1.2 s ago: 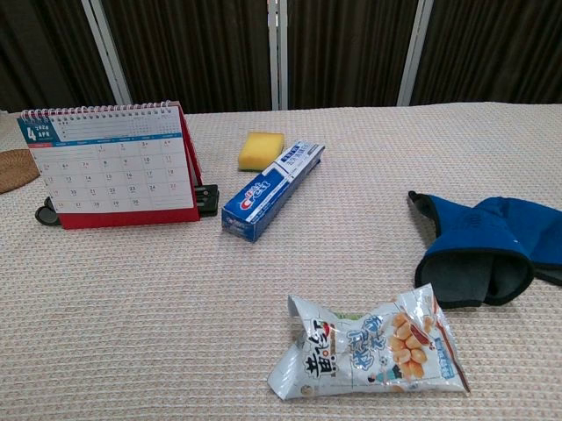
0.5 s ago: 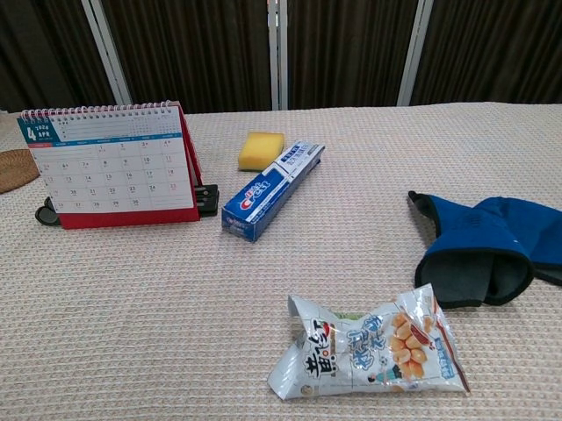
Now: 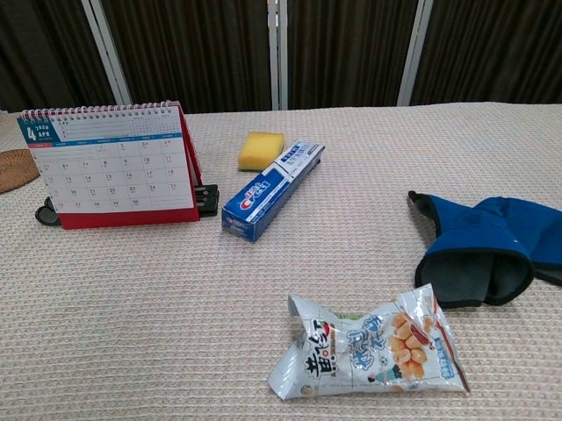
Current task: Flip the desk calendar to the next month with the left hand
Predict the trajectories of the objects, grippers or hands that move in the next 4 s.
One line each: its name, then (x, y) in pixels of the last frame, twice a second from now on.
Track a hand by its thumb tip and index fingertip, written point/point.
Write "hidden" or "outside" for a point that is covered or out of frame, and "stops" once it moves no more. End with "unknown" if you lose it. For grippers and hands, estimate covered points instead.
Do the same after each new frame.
red and white desk calendar: (114, 166) (114, 166) (114, 166) (116, 163) (119, 160) (116, 147) (116, 151) (119, 166) (119, 166)
left robot hand: outside (3, 237)/(31, 196) (22, 238)/(48, 201) (54, 217)/(81, 181) (88, 189)/(117, 156) (47, 71)/(76, 5) (44, 162)/(66, 67) (38, 183)/(64, 95) (19, 149)/(32, 46)

